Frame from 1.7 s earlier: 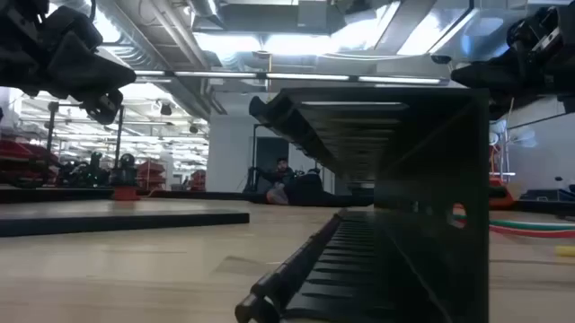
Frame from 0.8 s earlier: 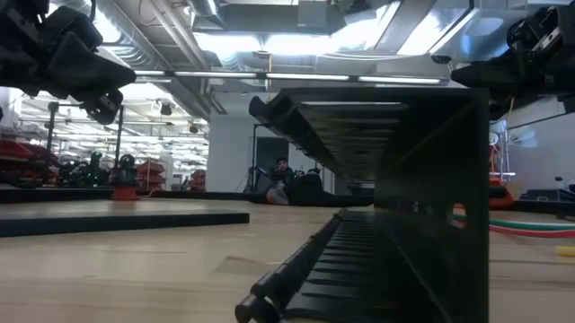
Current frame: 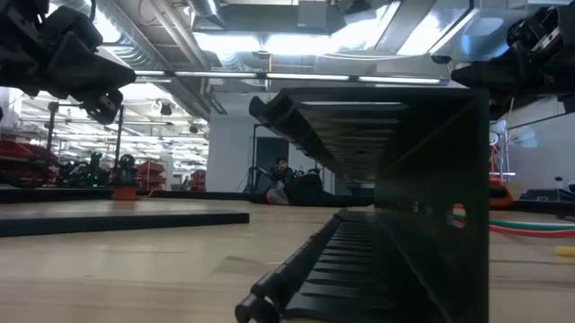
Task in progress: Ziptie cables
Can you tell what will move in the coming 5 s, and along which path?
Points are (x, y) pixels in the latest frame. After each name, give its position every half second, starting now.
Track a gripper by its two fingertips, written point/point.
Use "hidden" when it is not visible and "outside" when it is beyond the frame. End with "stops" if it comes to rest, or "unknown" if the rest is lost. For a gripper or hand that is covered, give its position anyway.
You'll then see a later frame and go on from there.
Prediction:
black slotted cable duct: (382, 197) (382, 197) (382, 197) (382, 197) (382, 197) (387, 198) (415, 200) (445, 202) stops
robot's left gripper: (133, 80)/(132, 79) (133, 79)/(132, 79) (133, 80)/(132, 79) (149, 25)/(148, 24) (156, 16)/(156, 15) (158, 39)/(157, 38) (152, 56)/(151, 55) (151, 63)/(150, 62) (151, 62)/(150, 61) (162, 81)/(162, 80) (230, 127)/(230, 126)
robot's right gripper: (450, 79)/(450, 79) (450, 79)/(450, 80) (450, 79)/(450, 79) (450, 52)/(450, 53) (415, 22)/(415, 22) (367, 130)/(367, 130) (380, 174)/(380, 174) (348, 122)/(348, 122) (353, 116)/(357, 129) (429, 154)/(423, 160) (421, 191)/(416, 192)

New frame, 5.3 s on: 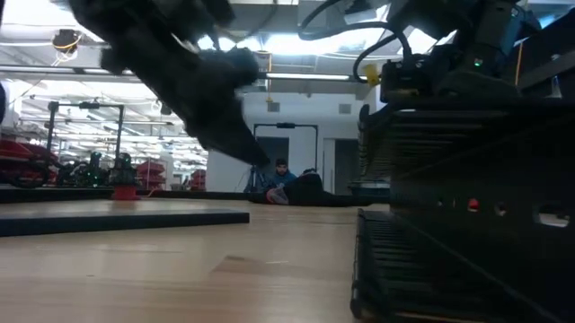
black slotted cable duct: (445, 202) (445, 197) (436, 195) (391, 204) (347, 214) (294, 220) (235, 210) (222, 159) (243, 135) (255, 159) (267, 184)
flat black duct cover: (121, 223) (121, 223) (121, 223) (121, 223) (121, 223) (121, 223) (118, 222) (108, 219) stops
robot's left gripper: (274, 169)/(274, 169) (347, 200)/(347, 200) (359, 146)/(360, 146) (327, 155)/(328, 154) (246, 86)/(246, 85) (205, 68)/(205, 67) (208, 65)/(208, 64) (210, 59)/(210, 58) (174, 22)/(173, 21) (160, 32)/(160, 31) (160, 32)/(160, 31)
robot's right gripper: (419, 190)/(414, 191) (416, 186)/(411, 190) (374, 194)/(372, 196) (375, 179)/(375, 179) (321, 140)/(317, 143) (336, 176)/(316, 170) (329, 196)/(321, 193) (323, 179)/(323, 179) (298, 122)/(298, 122) (291, 176)/(291, 176) (296, 144)/(300, 146)

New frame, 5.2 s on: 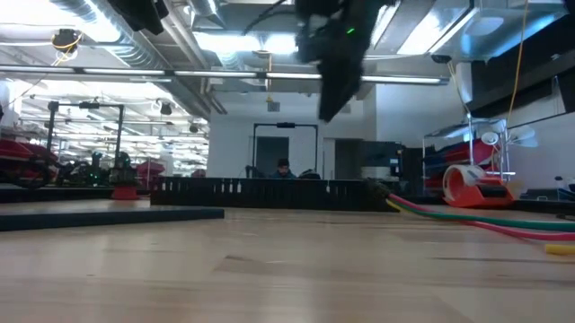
black zip tie: (568, 217) (568, 217) (568, 217) (568, 217) (562, 204) (530, 141) (499, 78) (453, 48) (384, 66) (357, 72) (355, 74)
robot's left gripper: (160, 32)/(160, 31) (168, 38)/(168, 37) (175, 44)/(175, 43) (176, 43)/(176, 43) (176, 43)/(176, 43) (176, 43)/(176, 43) (184, 26)/(184, 25) outside outside outside (312, 9)/(318, 0)
robot's right gripper: (326, 116)/(331, 119) (450, 108)/(463, 117) outside outside outside outside (498, 89)/(498, 89) outside (323, 1)/(323, 1) (325, 22)/(325, 22) (321, 34)/(321, 34)

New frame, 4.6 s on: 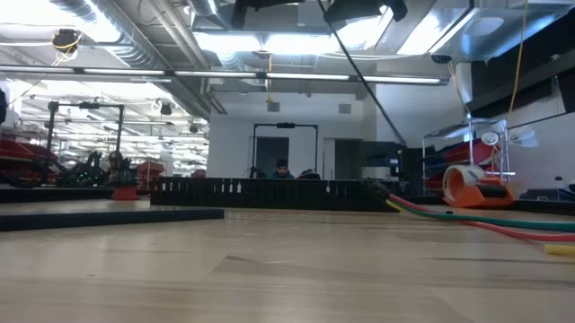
black zip tie: (358, 72) (354, 75) (359, 72) hidden hidden hidden hidden hidden (311, 26) (321, 19) (334, 35)
robot's left gripper: outside (313, 12)/(318, 4) (315, 11)/(315, 10) outside outside outside outside outside (300, 13)/(295, 21) (325, 5)/(320, 16) (336, 25)/(334, 29)
robot's right gripper: (326, 22)/(326, 22) (321, 35)/(321, 35) (318, 30)/(318, 30) outside outside outside outside outside (288, 0)/(288, 0) stops

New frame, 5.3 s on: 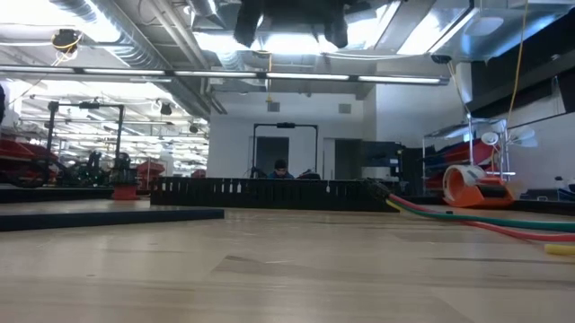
black zip tie: (313, 20) (313, 27) (320, 13) (325, 5) (330, 8) (339, 16) (346, 22) hidden hidden hidden (279, 4)
robot's left gripper: (331, 14)/(331, 14) outside (315, 22)/(305, 42) outside/(317, 10) outside/(321, 1) (339, 0)/(333, 20) outside/(340, 1) outside outside outside outside
robot's right gripper: outside outside outside outside outside outside outside (277, 0)/(277, 0) outside outside (273, 19)/(273, 19)

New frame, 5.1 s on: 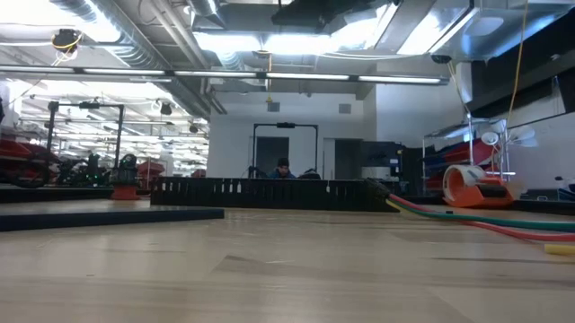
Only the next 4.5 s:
black zip tie: (279, 4) (285, 19) (290, 31) hidden hidden hidden hidden hidden hidden hidden
robot's right gripper: (273, 21)/(273, 21) (272, 16)/(273, 16) outside outside outside outside outside outside outside outside

